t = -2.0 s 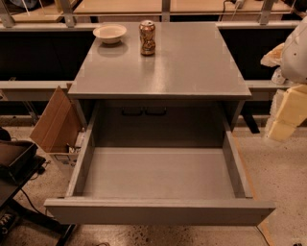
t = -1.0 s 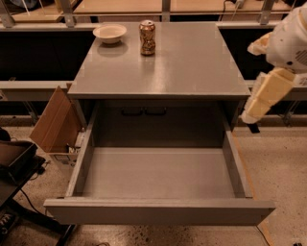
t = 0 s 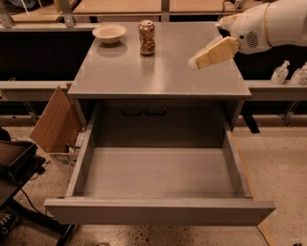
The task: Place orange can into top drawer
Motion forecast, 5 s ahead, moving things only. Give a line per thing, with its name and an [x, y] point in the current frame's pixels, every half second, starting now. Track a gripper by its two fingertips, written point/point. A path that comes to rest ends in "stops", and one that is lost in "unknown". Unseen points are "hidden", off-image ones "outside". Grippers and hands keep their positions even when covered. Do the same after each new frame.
robot gripper with yellow fingers: [192, 64]/[220, 22] [169, 64]/[206, 29] [169, 61]/[206, 27] [153, 53]/[192, 24] [141, 48]/[183, 27] [131, 43]/[176, 23] [126, 42]/[169, 23] [129, 42]/[167, 25] [134, 41]/[165, 27] [131, 38]/[156, 27] [129, 36]/[148, 25]

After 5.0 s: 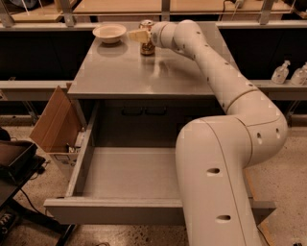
orange soda can: [147, 38] [145, 38] [144, 38] [156, 33] [168, 27] [154, 51] [140, 74] [132, 96] [129, 106] [129, 119] [127, 134]
robot gripper with yellow fingers: [129, 36]/[148, 25] [131, 34]/[140, 28] [132, 34]/[139, 28] [144, 28]/[152, 22] [157, 22]/[165, 16] [143, 47]/[150, 37] [129, 72]/[136, 59] [121, 93]/[129, 80] [118, 104]/[124, 89] [118, 121]/[123, 102] [116, 138]/[120, 117]

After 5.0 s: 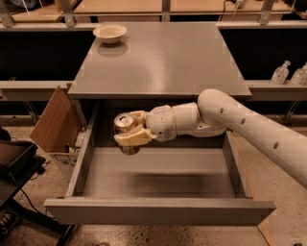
orange soda can: [127, 134] [126, 149] [126, 162] [124, 162] [124, 166] [124, 171] stops
robot gripper with yellow fingers: [116, 138]/[120, 117] [115, 153]/[120, 133] [115, 165]/[120, 147] [114, 165]/[118, 147] [112, 171]/[116, 147] [113, 179]/[117, 145] [117, 186]/[124, 137] [125, 180]/[127, 128] [137, 165]/[132, 110] [155, 136]/[152, 80] [174, 105]/[180, 47]

